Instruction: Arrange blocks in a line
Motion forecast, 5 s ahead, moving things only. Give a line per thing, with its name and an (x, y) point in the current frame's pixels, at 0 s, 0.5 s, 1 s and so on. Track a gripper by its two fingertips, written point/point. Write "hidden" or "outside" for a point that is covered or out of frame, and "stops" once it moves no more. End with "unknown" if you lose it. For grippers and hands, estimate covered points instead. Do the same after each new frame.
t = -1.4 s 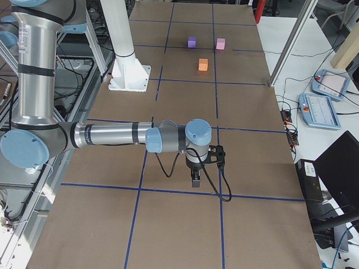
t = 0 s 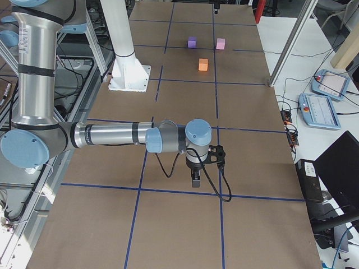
orange block: (203, 64) (203, 64) (203, 64) (203, 64) (203, 64) (203, 64) (205, 55) (207, 41) stops
right gripper: (216, 14)/(216, 11) (213, 37)/(213, 34) (211, 53)/(211, 49) (208, 60)/(208, 56) (205, 66)/(205, 62) (204, 67)/(204, 63) (205, 58)/(205, 54) (207, 44)/(207, 40) (207, 42)/(207, 38) (209, 38)/(209, 35) (212, 35)/(212, 31)

